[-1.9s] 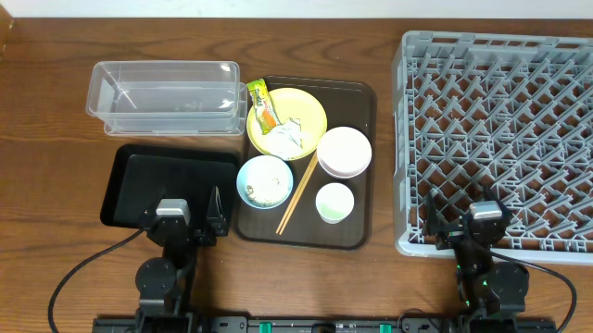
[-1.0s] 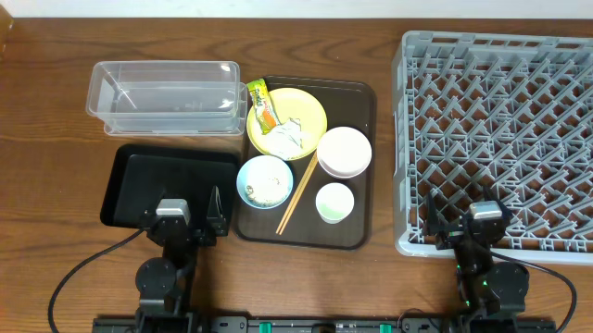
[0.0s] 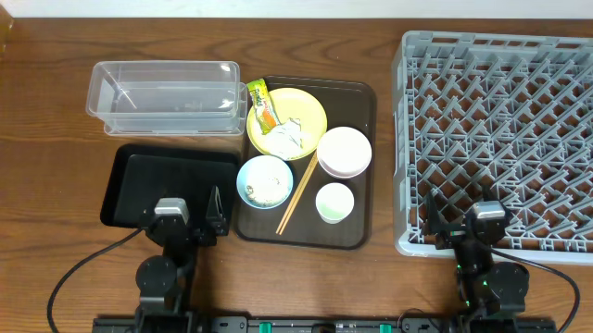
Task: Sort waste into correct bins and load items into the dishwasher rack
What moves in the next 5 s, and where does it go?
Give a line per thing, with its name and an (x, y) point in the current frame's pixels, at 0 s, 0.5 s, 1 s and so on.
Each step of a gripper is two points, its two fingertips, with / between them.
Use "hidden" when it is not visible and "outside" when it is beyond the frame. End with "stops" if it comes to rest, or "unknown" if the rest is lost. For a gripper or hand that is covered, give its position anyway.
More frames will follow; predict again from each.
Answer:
crumpled white napkin: (284, 139) (284, 139) (284, 139) (284, 139) (286, 139) (288, 138) (291, 137) (284, 123) (208, 70) (199, 85) (191, 99)
robot's left gripper: (169, 192)/(215, 189) (169, 192)/(215, 186) (180, 187)/(227, 180) (196, 131)/(241, 125) (253, 110)/(291, 113) (273, 138)/(302, 141) (285, 143)/(287, 143) (278, 121)/(279, 121) (193, 85)/(200, 83) (230, 98)/(254, 96) (265, 124)/(291, 123)
robot's right gripper: (429, 191)/(481, 186) (437, 183)/(489, 181) (432, 166)/(483, 165) (429, 160)/(479, 159) stops

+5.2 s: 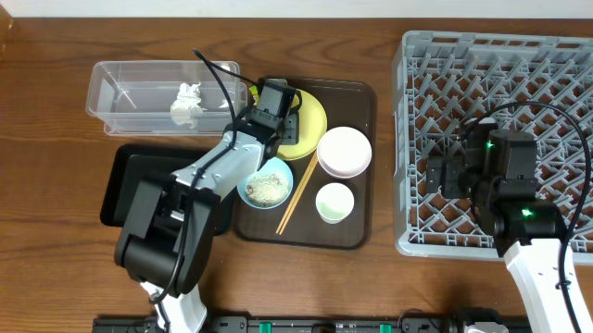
yellow-green snack wrapper: (269, 109) (267, 108) (266, 108) (261, 94) (236, 77) (193, 90) (167, 97) stops
light blue bowl: (265, 182) (265, 182) (265, 182) (265, 182) (265, 182) (265, 182) (265, 182) (265, 182) (265, 180) (264, 178) (250, 175)
leftover rice: (266, 189) (266, 189) (266, 189) (266, 189) (266, 189) (266, 189) (266, 189) (266, 189) (266, 187) (265, 184) (250, 181)
robot's left gripper: (263, 122)/(289, 121) (261, 128)/(285, 125) (270, 127)/(273, 127) (268, 124)/(269, 123) (230, 89)/(231, 88) (185, 96)/(200, 84) (216, 123)/(236, 116) (274, 161)/(294, 162) (281, 174)/(296, 176) (291, 181)/(294, 182) (291, 179)/(292, 179)

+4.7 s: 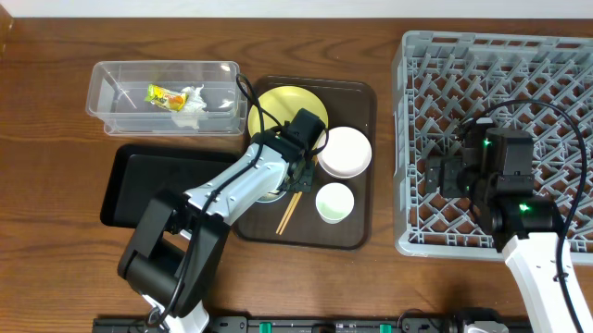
light blue bowl: (264, 177) (241, 174) (219, 171) (205, 162) (195, 154) (194, 158) (189, 159) (186, 150) (201, 150) (237, 161) (258, 167)
leftover rice: (265, 183) (240, 180) (215, 177) (197, 183) (184, 189) stops
robot's left gripper: (291, 182)/(292, 182) (287, 167)/(288, 167) (239, 157)/(240, 157) (207, 144)/(207, 144) (186, 139)/(185, 138) (181, 137)/(180, 137) (179, 139)/(179, 138) (175, 130)/(175, 129) (191, 129)/(191, 128) (277, 154)/(278, 154) (281, 168)/(282, 168)

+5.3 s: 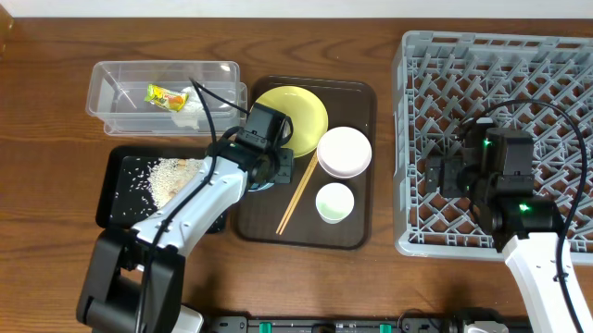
white cup: (335, 203) (335, 203) (335, 203) (335, 203) (335, 203) (328, 187) (326, 131) (340, 122) (345, 128) (349, 134) (349, 134)
robot's left gripper: (280, 167)/(282, 167) (284, 168)/(286, 168) (285, 168)/(299, 169) (285, 161)/(300, 163) (312, 188)/(327, 193) (316, 196)/(317, 197) (309, 121)/(309, 120) (330, 132)/(330, 131) (335, 141)/(335, 140) (339, 143)/(339, 143) (339, 143)/(339, 143)
robot's right gripper: (426, 162)/(475, 161) (426, 162)/(475, 161) (426, 162)/(475, 161) (426, 162)/(475, 161) (426, 162)/(475, 161) (426, 160)/(475, 158) (391, 150)/(429, 135) (363, 166)/(383, 134) (349, 159)/(364, 118) (350, 151)/(362, 114) (338, 159)/(349, 122)

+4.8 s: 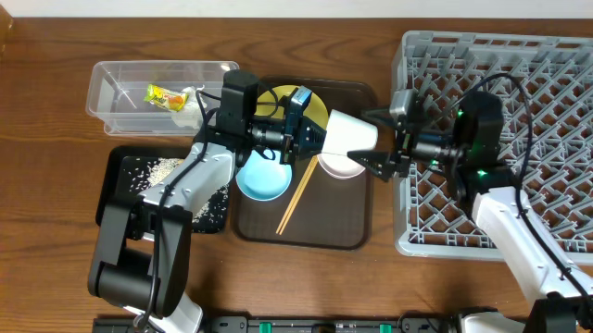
white cup: (349, 134) (349, 134) (349, 134) (349, 134) (351, 137) (367, 134) (405, 128) (472, 132) (523, 162) (519, 166) (503, 173)
robot's left gripper: (339, 143)/(339, 143) (339, 143)/(339, 143) (339, 143)/(339, 143) (339, 143)/(339, 142) (337, 138)/(338, 136) (312, 140)/(315, 139) (259, 147)/(269, 144) (228, 151)/(242, 147) stops
robot's right gripper: (346, 154)/(359, 117) (338, 157)/(349, 122) (339, 157)/(350, 125) (340, 153)/(350, 127) (342, 156)/(352, 133) (356, 146)/(370, 129) (392, 143)/(413, 136) (466, 147)/(497, 149) (519, 169)/(549, 182) (507, 163)/(534, 176) (491, 164)/(526, 183)

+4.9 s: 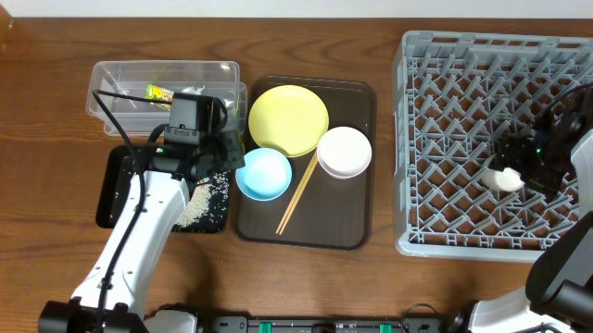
pale pink bowl: (344, 153) (344, 153) (344, 153) (344, 153) (348, 139) (367, 110) (448, 36) (484, 40) (465, 47) (447, 59) (433, 71)
robot's left gripper: (224, 153)/(242, 148) (223, 153)/(243, 148) (219, 159)/(240, 153) (199, 169)/(222, 160) stops
robot's right gripper: (491, 165)/(525, 183) (491, 135)/(521, 150) (388, 115)/(412, 107) (359, 140)/(375, 132) (367, 142)/(367, 142) (391, 89)/(391, 89) (491, 24)/(491, 24) (498, 41)/(498, 41) (469, 48)/(469, 48) (464, 66)/(464, 66) (423, 96)/(449, 89)

